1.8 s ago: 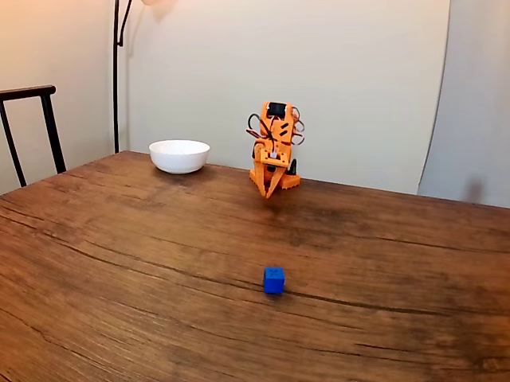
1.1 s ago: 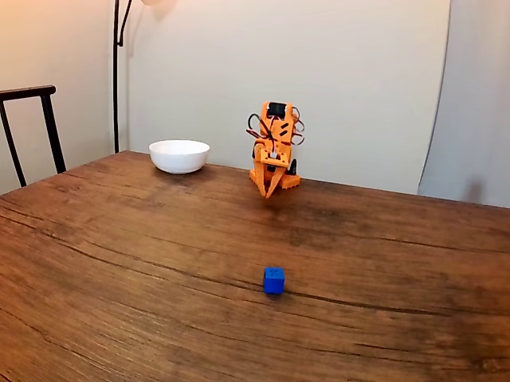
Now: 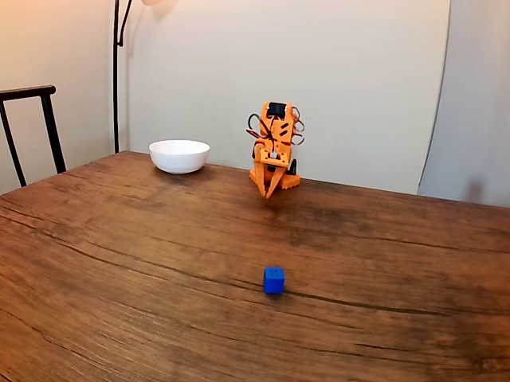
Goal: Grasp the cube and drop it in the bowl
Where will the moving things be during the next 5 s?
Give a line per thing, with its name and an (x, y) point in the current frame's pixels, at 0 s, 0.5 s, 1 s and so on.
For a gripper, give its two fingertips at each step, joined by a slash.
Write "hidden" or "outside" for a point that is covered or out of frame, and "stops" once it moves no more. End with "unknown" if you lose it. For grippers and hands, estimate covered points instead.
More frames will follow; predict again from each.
gripper: (266, 192)/(266, 192) (264, 182)/(264, 182) (261, 133)/(261, 133) (262, 80)/(262, 80) (254, 78)/(254, 78) (258, 116)/(258, 116) (261, 163)/(261, 163) (262, 191)/(260, 191) (263, 219)/(239, 219) (284, 237)/(231, 238) (301, 263)/(247, 263)

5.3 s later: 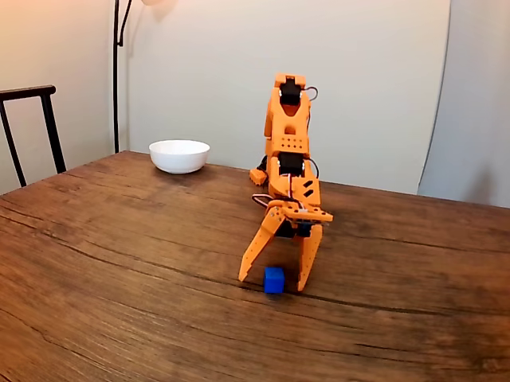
blue cube: (273, 280) (273, 280) (278, 280) (280, 280) (274, 231) (252, 148) (233, 95) (221, 94) (210, 113) (198, 132) hidden
gripper: (307, 271)/(253, 271) (307, 272)/(253, 271) (306, 274)/(278, 274) (303, 274)/(288, 273) (288, 217)/(271, 217) (258, 125)/(245, 127) (232, 72)/(224, 75) (207, 78)/(205, 81) (191, 103)/(194, 104) (179, 131)/(185, 133) (172, 137)/(186, 141)

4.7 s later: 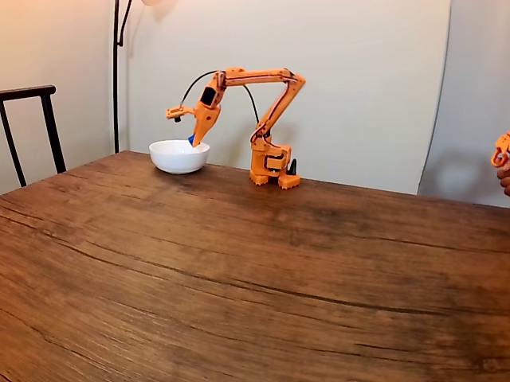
gripper: (177, 137)/(183, 139) (172, 137)/(187, 142) (170, 123)/(184, 126) (196, 100)/(197, 102) (225, 105)/(225, 105) (259, 113)/(259, 113) (269, 136)/(269, 136) (265, 167)/(265, 167) (262, 180)/(262, 180) (255, 189)/(255, 189) (256, 190)/(256, 190)

